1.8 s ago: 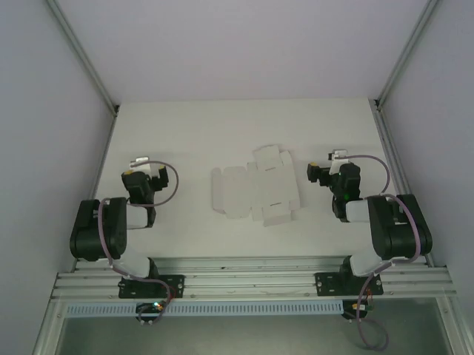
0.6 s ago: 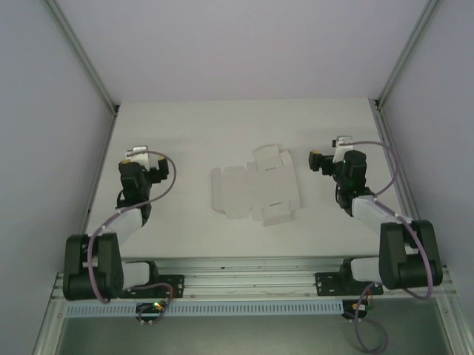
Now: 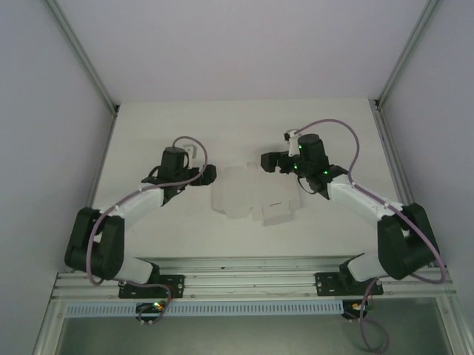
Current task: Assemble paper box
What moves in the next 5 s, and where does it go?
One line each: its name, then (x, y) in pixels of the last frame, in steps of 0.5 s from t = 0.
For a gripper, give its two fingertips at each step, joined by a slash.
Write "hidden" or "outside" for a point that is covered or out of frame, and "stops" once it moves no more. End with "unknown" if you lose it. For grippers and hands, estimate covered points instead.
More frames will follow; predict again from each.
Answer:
white cardboard box: (257, 187) (257, 187) (260, 187) (257, 168) (255, 152) (258, 149) (261, 158) (244, 181) (245, 188) stops
robot's left gripper: (189, 168)/(213, 167) (211, 182)/(228, 179) (225, 181)/(235, 180) (231, 167)/(232, 167) (226, 144)/(226, 144) (225, 144)/(225, 145) (201, 154)/(217, 154) (183, 156)/(207, 154) (196, 146)/(219, 145) (203, 150)/(225, 149) (212, 145)/(237, 147)
robot's right gripper: (264, 154)/(286, 151) (259, 165)/(280, 165) (263, 172)/(283, 174) (264, 165)/(284, 167) (299, 150)/(318, 151) (295, 155)/(297, 155) (295, 161)/(295, 161) (274, 165)/(274, 165) (263, 157)/(263, 157) stops

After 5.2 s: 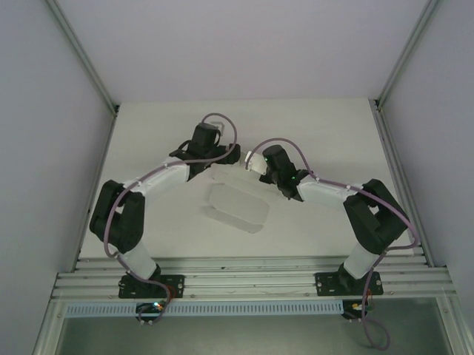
white cardboard box: (246, 188) (244, 177) (244, 178) (244, 176) (245, 176) (250, 179) (256, 182) (260, 186) (257, 185) stops
robot's left gripper: (211, 145)/(236, 147) (198, 155)/(217, 155) (210, 156)/(219, 156) (216, 157)/(221, 158) (221, 156)/(221, 156) (227, 159)/(227, 159) (240, 164)/(240, 164) (249, 175)/(249, 175) (244, 169)/(251, 176) (215, 163)/(234, 174) (193, 157)/(213, 159)
robot's right gripper: (263, 158)/(263, 158) (268, 149)/(268, 149) (268, 151)/(268, 151) (268, 151)/(268, 151) (269, 152)/(269, 152) (278, 149)/(278, 149) (282, 153)/(282, 153) (275, 160)/(275, 160) (271, 159)/(271, 159) (271, 154)/(271, 154) (265, 157)/(265, 157)

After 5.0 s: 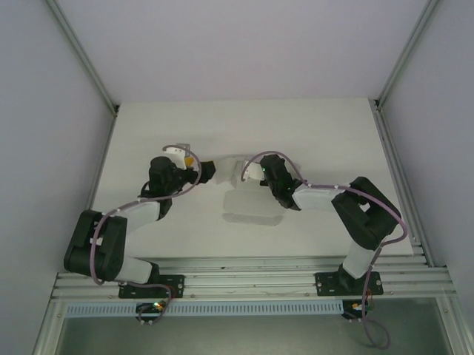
robot's left gripper: (194, 157)/(214, 159) (192, 162)/(210, 160) (223, 168)/(231, 171) (230, 172)/(239, 177) (234, 173)/(239, 176) (237, 172)/(237, 172) (236, 170)/(236, 171) (240, 171)/(241, 171) (243, 171)/(244, 171) (244, 168)/(246, 170) (246, 164)/(246, 164)
robot's right gripper: (265, 156)/(265, 156) (262, 155)/(262, 155) (262, 155)/(262, 155) (261, 157)/(261, 157) (261, 163)/(261, 163) (263, 165)/(263, 165) (262, 182)/(274, 163) (264, 157)/(285, 143) (248, 166)/(260, 159) (246, 166)/(256, 161) (249, 163)/(258, 159)

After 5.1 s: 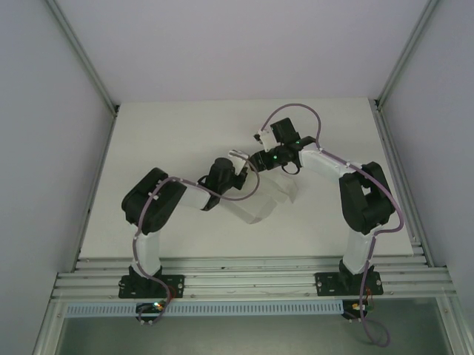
white cardboard box: (258, 189) (255, 185) (248, 178) (245, 177) (242, 172) (241, 168) (241, 164) (240, 162) stops
robot's left gripper: (244, 163)/(245, 163) (240, 160)/(241, 161) (225, 153)/(226, 153) (225, 155)/(226, 155) (220, 151)/(221, 151) (216, 148)/(217, 148) (217, 147)/(218, 147) (215, 145)/(216, 145) (215, 146)/(216, 146) (211, 144)/(212, 144) (211, 148)/(212, 147)
robot's right gripper: (249, 163)/(259, 158) (247, 162)/(258, 158) (271, 147)/(295, 140) (271, 163)/(295, 156) (259, 154)/(279, 151) (267, 165)/(287, 166) (269, 148)/(277, 150) (267, 148)/(273, 150) (267, 145)/(269, 146) (254, 142)/(254, 142) (248, 146)/(249, 146)

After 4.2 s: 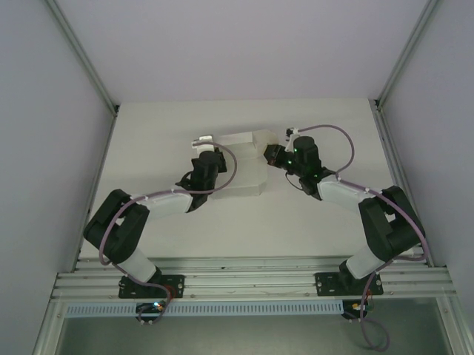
robot's right gripper: (264, 146)/(264, 146) (251, 145)/(251, 145) (244, 148)/(249, 148) (278, 141)/(300, 140) (285, 134)/(309, 135) (257, 148)/(276, 143) (254, 149)/(274, 142) (256, 155)/(270, 145) (246, 152)/(258, 141) (257, 135)/(259, 134) (260, 129)/(261, 129)

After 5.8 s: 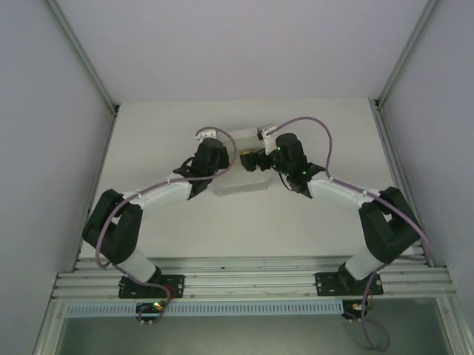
white cardboard box: (240, 161) (229, 168) (225, 185) (230, 184) (235, 184) (235, 184) (234, 184) (231, 173) (241, 179) stops
robot's left gripper: (219, 146)/(220, 146) (227, 142)/(228, 142) (241, 163)/(241, 164) (245, 163)/(242, 172) (254, 131)/(257, 158) (169, 132)/(198, 132) (160, 151)/(186, 145) (161, 152)/(187, 145) (168, 150)/(194, 146) (187, 147)/(212, 157) (207, 155)/(225, 170)
robot's right gripper: (243, 149)/(265, 138) (288, 136)/(315, 136) (309, 158)/(336, 162) (311, 162)/(339, 166) (303, 161)/(330, 162) (256, 158)/(276, 151) (239, 172)/(249, 167) (253, 171)/(255, 170) (258, 186)/(270, 188) (258, 162)/(285, 152) (255, 159)/(270, 140)

